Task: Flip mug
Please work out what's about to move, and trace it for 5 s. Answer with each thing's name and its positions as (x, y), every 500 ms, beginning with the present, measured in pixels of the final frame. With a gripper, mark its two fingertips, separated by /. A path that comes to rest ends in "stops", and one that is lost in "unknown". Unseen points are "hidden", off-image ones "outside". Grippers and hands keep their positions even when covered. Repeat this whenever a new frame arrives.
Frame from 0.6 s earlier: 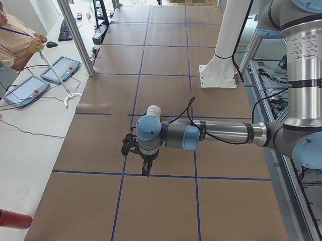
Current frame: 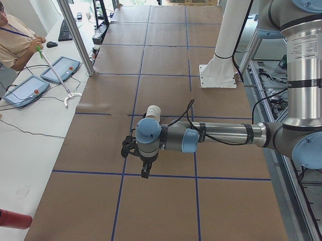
white mug with black handle: (153, 113) hidden hidden hidden (153, 113) (153, 112) (153, 111) (152, 108) (151, 101) (148, 92) (149, 81)
black robot gripper: (144, 178)/(145, 175) (141, 168)/(142, 165) (137, 158)/(138, 155) (138, 148)/(140, 145) (144, 137)/(146, 134) (147, 127)/(149, 124) (150, 117)/(152, 113) (152, 108)/(153, 104) (151, 101)/(152, 97) (149, 91)/(151, 88) (149, 80)/(151, 78)

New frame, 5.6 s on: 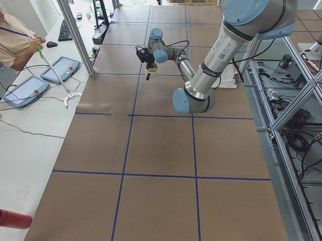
black robot gripper: (151, 68)/(153, 67) (154, 69)/(156, 68) (156, 69)/(159, 68) (157, 67)/(160, 65) (151, 77)/(153, 76) (140, 110)/(139, 108) (131, 140)/(129, 137) (132, 156)/(131, 153) (134, 172)/(133, 169) (135, 181)/(135, 179) (137, 183)/(136, 180)

